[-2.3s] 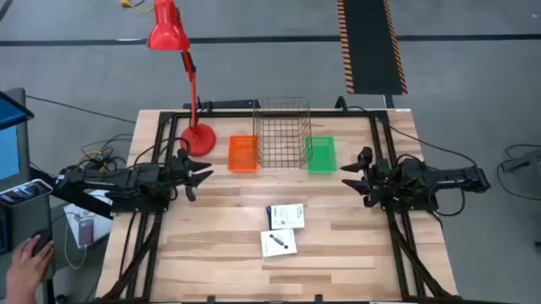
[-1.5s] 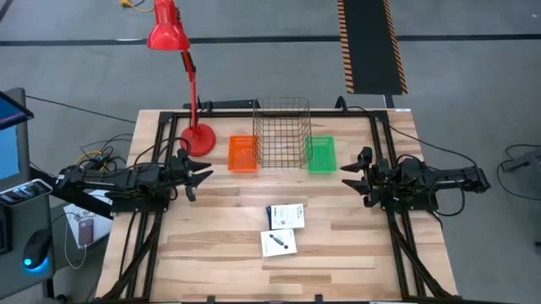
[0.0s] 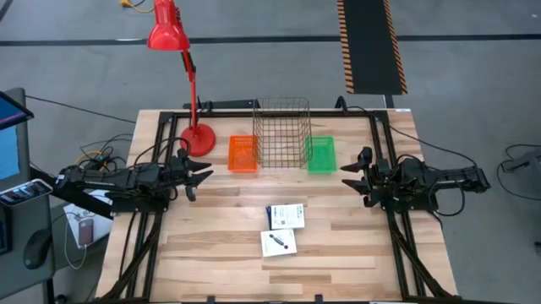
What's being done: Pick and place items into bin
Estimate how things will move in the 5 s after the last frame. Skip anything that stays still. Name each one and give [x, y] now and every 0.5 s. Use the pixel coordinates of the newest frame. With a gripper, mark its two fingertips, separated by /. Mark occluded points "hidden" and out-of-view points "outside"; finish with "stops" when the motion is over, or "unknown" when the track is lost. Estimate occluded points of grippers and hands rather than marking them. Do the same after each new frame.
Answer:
robot's left gripper: [212, 166]/[213, 171] [212, 166]/[213, 171] [212, 166]/[213, 171] [212, 166]/[213, 171] [212, 166]/[213, 171] [212, 166]/[213, 171] [212, 166]/[213, 171] [213, 171]/[213, 176] [211, 198]/[209, 203] [221, 207]/[219, 213] [232, 223]/[231, 229]

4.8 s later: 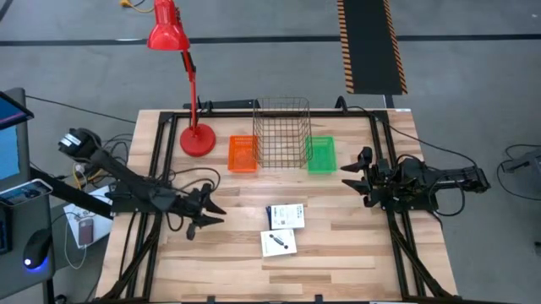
robot's left gripper: [227, 216]/[225, 221] [238, 227]/[236, 233] [238, 225]/[237, 230] [237, 224]/[236, 229] [246, 222]/[244, 226] [249, 229]/[246, 232] [251, 231]/[248, 233] [251, 232]/[249, 235] [252, 229]/[249, 234] [251, 231]/[247, 234] [259, 236]/[255, 238]

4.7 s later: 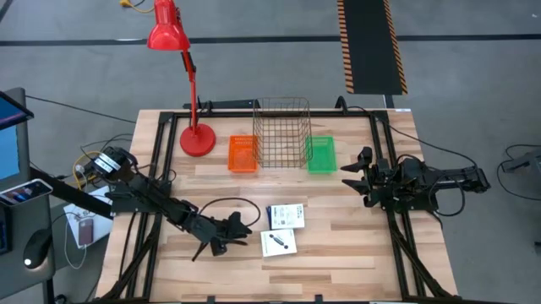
robot's left gripper: [252, 233]/[248, 236] [262, 235]/[258, 237] [261, 239]/[257, 241] [261, 242]/[256, 244] [263, 242]/[258, 244] stops

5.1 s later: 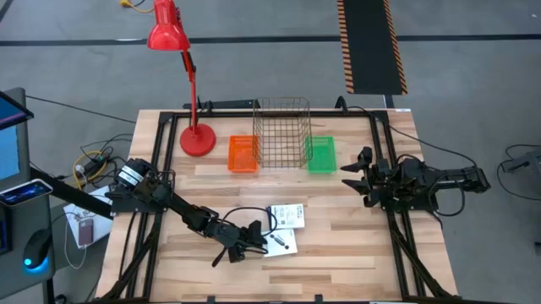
white box with adapter picture: [279, 243] [280, 243] [280, 243] [278, 245] [277, 247] [276, 242] [275, 241] [277, 236] [269, 201] [257, 183] [242, 166]
white box with printed label: [287, 216] [287, 216] [287, 216] [287, 216] [287, 216] [286, 213] [285, 199] [285, 190] stops
robot's left gripper: [264, 243]/[261, 244] [263, 244]/[261, 245] [262, 245]/[261, 246] [261, 247]/[260, 247] [262, 248]/[260, 248] [261, 245]/[260, 245] [261, 244]/[260, 245] [264, 240]/[263, 241] [260, 211]/[259, 212] [255, 194]/[255, 195] [235, 177]/[236, 178]

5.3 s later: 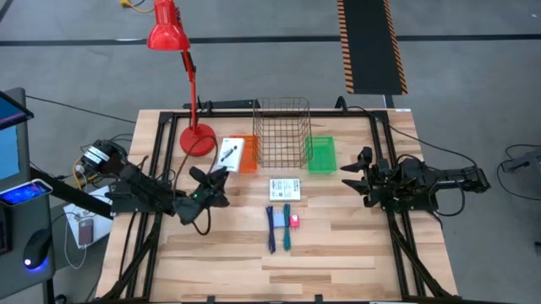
white box with adapter picture: [231, 155] [233, 152] [237, 150] [238, 150] [240, 152] [243, 157] stops
robot's left gripper: [227, 168]/[229, 170] [230, 163]/[231, 165] [233, 160]/[235, 162] [235, 160]/[237, 161] [238, 162]/[240, 164] [237, 161]/[240, 165] [240, 164]/[243, 168] [251, 195]/[252, 200] [246, 224]/[244, 230] [245, 227]/[243, 232] [255, 234]/[254, 239]

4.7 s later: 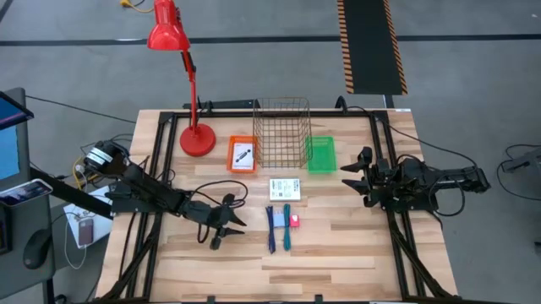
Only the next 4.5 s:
robot's left gripper: [247, 227]/[245, 232] [257, 241]/[255, 246] [259, 244]/[256, 249] [260, 243]/[257, 247] [266, 240]/[262, 243] [272, 238]/[268, 241] [276, 238]/[271, 241] [277, 240]/[270, 243] stops

